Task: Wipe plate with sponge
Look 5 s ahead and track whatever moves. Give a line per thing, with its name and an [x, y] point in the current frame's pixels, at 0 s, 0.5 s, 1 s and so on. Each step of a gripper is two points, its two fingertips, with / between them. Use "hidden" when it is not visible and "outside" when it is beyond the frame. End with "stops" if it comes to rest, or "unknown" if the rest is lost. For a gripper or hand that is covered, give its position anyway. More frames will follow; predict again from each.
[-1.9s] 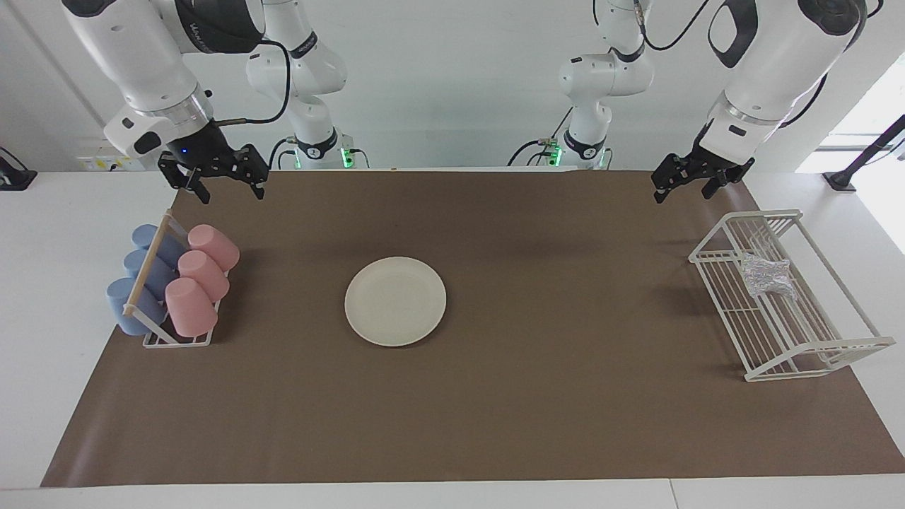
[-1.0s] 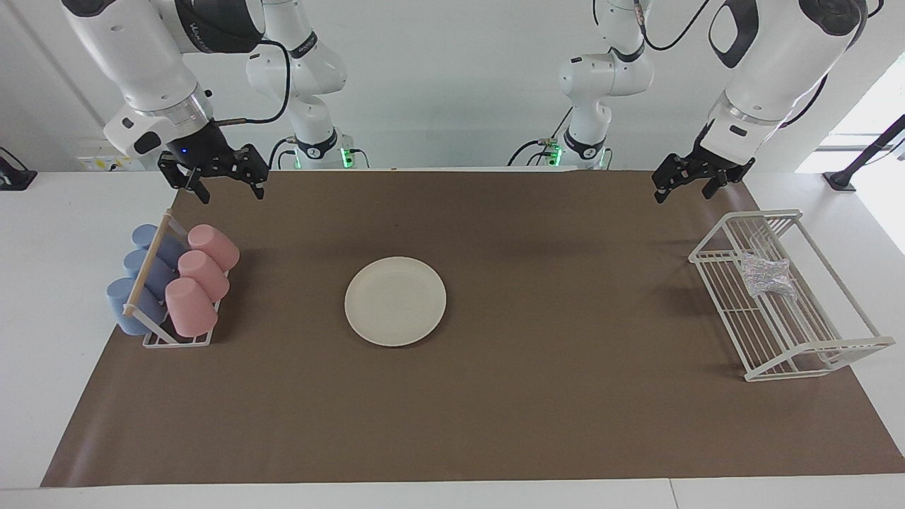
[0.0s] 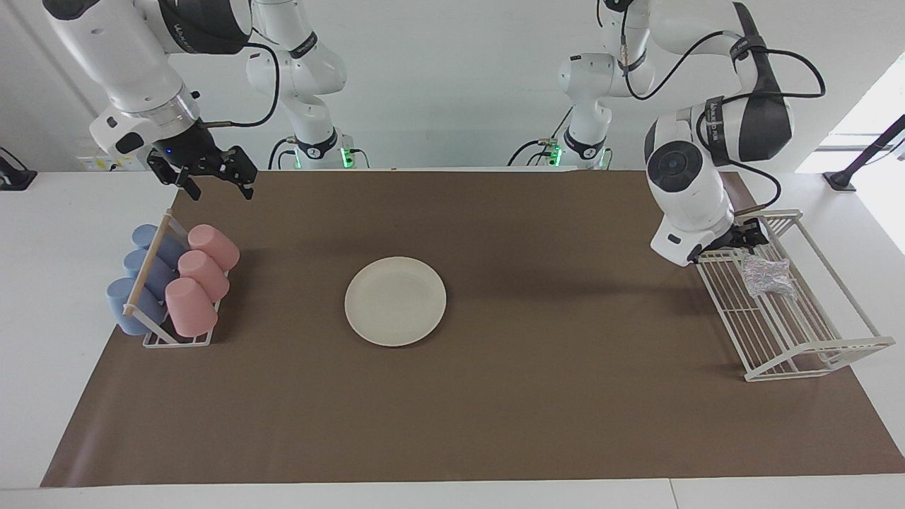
silver mesh sponge: [766, 276] [766, 276] [767, 276] [771, 277] [763, 271] [685, 248] [614, 210] [547, 195] [506, 188] [493, 184] [491, 180]
robot's left gripper: [698, 256]/[749, 247] [722, 281]/[771, 273] [735, 281]/[776, 268] [756, 276]/[759, 275] [750, 265]/[752, 264] [675, 232]/[677, 232] [617, 206]/[618, 206] [562, 188]/[562, 189] [520, 180]/[520, 181] [508, 175]/[509, 176] [509, 172]/[509, 173]
robot's right gripper: [199, 197]/[248, 196] [220, 185]/[262, 197] [240, 182]/[273, 204] [245, 182]/[276, 205] [281, 172]/[298, 202] [297, 163]/[310, 196] [339, 156]/[341, 191] [354, 158]/[355, 192] [409, 153]/[404, 184] [462, 146]/[462, 174] [474, 153]/[474, 179]

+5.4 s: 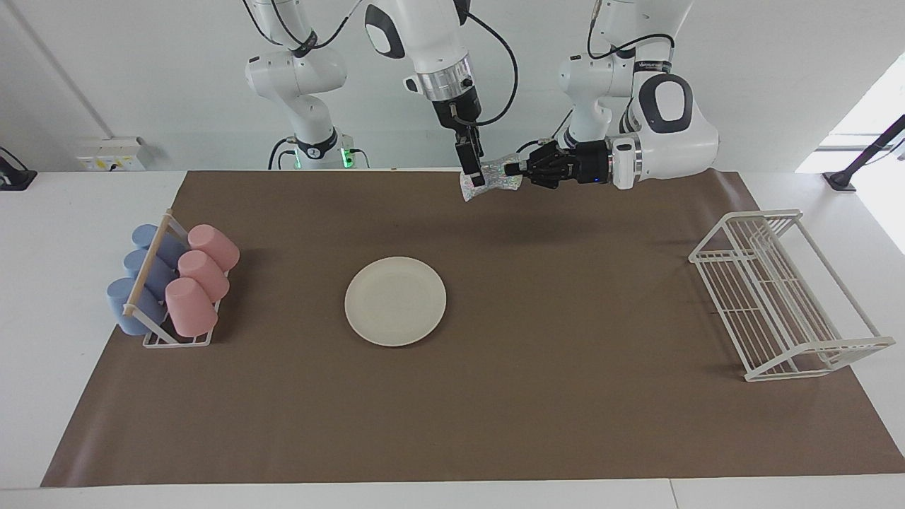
silver mesh sponge: [491, 178] [491, 176] [491, 175] [489, 174] [481, 181] [440, 214] [422, 262] [418, 279] [400, 287] [386, 292] [408, 285]
robot's left gripper: [508, 170]/[509, 172] [510, 168]/[510, 170] [509, 166]/[509, 168] [508, 165]/[508, 166] [508, 160]/[512, 170] [529, 166]/[542, 184] [568, 190]/[591, 201] [595, 199]/[626, 205] [598, 201]/[629, 206] [597, 206]/[628, 209] [594, 208]/[626, 211]
robot's right gripper: [479, 159]/[479, 185] [486, 161]/[488, 186] [485, 172]/[488, 187] [486, 180]/[487, 183] [480, 184]/[481, 187] [439, 212]/[441, 215] [414, 273]/[416, 275] [414, 285]/[415, 287] [378, 297]/[380, 300] [376, 298]/[378, 301] [408, 287]/[410, 290]

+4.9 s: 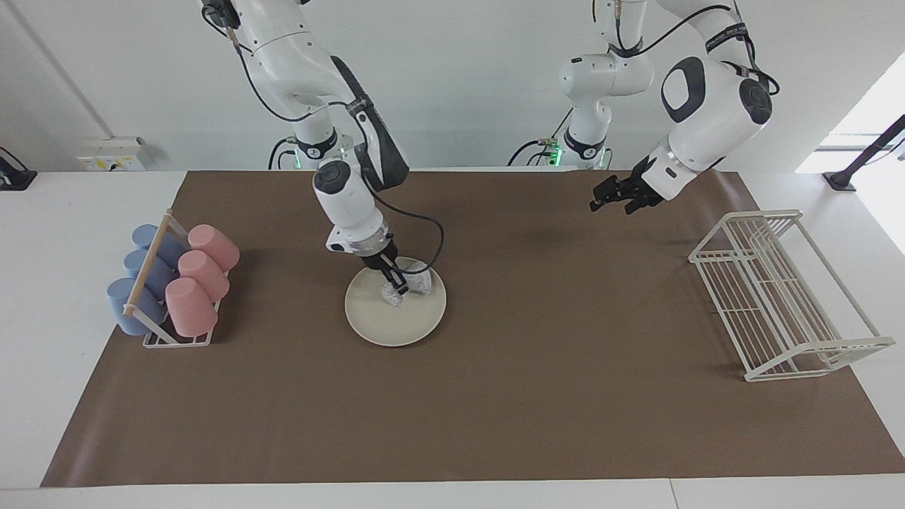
silver mesh sponge: [406, 286] [419, 279] [396, 290] [384, 297] [401, 292] [411, 276] [410, 256] [421, 235] [422, 232] [439, 222] [447, 218]
robot's left gripper: [594, 208]/[626, 211] [595, 209]/[627, 212] [597, 212]/[629, 215] [596, 213]/[628, 214] [595, 213]/[627, 214] [595, 213]/[627, 214] [584, 211]/[611, 212] [554, 196]/[568, 202] [508, 189]/[517, 200] [472, 202]/[482, 211] [465, 215]/[477, 224]
robot's right gripper: [400, 291]/[401, 294] [414, 284]/[415, 287] [386, 297]/[388, 299] [374, 303]/[376, 305] [402, 295]/[404, 297] [408, 289]/[410, 292] [404, 255]/[406, 259] [417, 244]/[418, 247] [415, 236]/[417, 240] [438, 224]/[439, 227] [442, 221]/[443, 225]

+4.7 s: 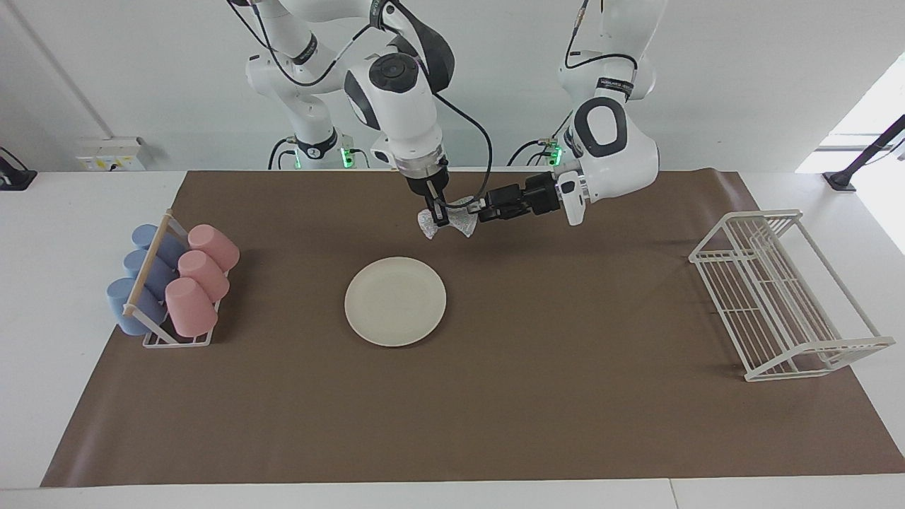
silver mesh sponge: [448, 218] [447, 218] [447, 218] [463, 221] [501, 226] [540, 231] [605, 232] [690, 225] [749, 223] [788, 253] [772, 263]
robot's left gripper: [470, 209]/[480, 217] [462, 213]/[472, 222] [463, 211]/[463, 212] [470, 212]/[471, 213] [509, 221]/[510, 222] [572, 227]/[573, 227] [629, 218]/[630, 217] [681, 211]/[684, 210] [753, 215]/[756, 214] [775, 243]/[778, 242] [762, 256]/[765, 254]
robot's right gripper: [442, 221]/[443, 225] [442, 221]/[443, 225] [442, 220]/[443, 226] [426, 212]/[435, 243] [345, 232]/[369, 256] [320, 225]/[356, 239] [254, 237]/[298, 241] [239, 232]/[288, 232] [208, 241]/[258, 239] [200, 224]/[250, 223] [200, 213]/[250, 210]

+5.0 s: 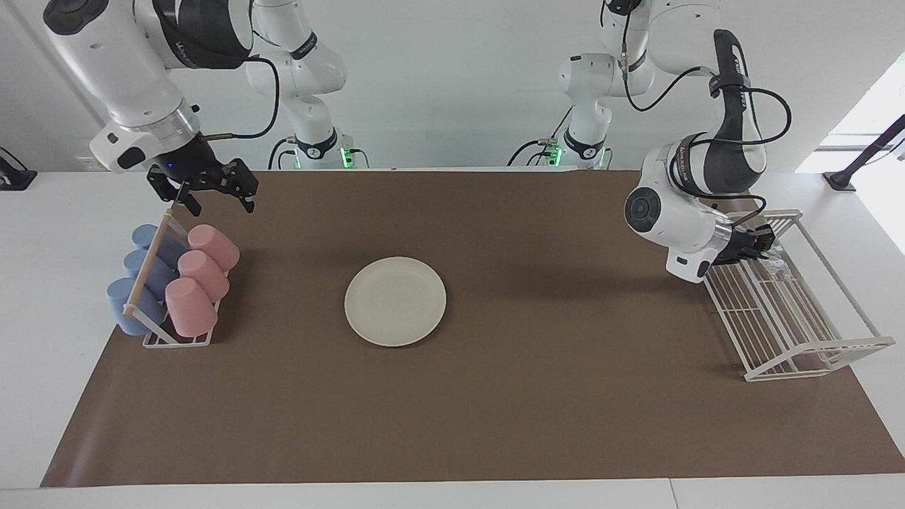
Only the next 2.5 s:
robot's left gripper: [763, 255]/[765, 254] [753, 263]/[761, 260] [728, 271]/[771, 250] [707, 258]/[750, 233] [689, 210]/[730, 191] [669, 185]/[710, 175]

